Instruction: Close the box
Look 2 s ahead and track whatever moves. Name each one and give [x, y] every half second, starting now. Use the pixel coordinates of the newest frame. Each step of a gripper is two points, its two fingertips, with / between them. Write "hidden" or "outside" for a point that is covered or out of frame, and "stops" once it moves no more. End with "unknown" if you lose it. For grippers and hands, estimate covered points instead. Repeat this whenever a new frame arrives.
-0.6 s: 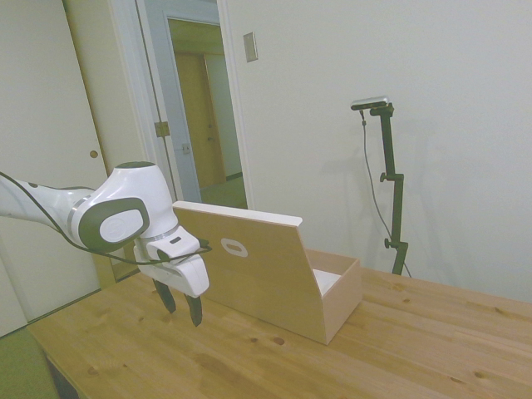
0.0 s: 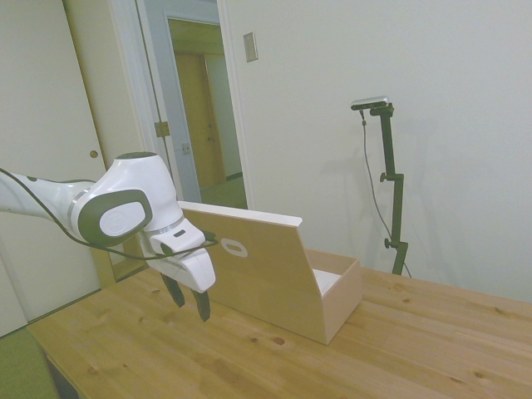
brown cardboard box: [269, 269] [269, 269] [269, 269] [275, 269] [283, 281]
gripper: [204, 314]/[182, 301] [225, 294]/[202, 281] [245, 260]/[221, 250] [274, 227]/[249, 222] [276, 229]/[252, 223]

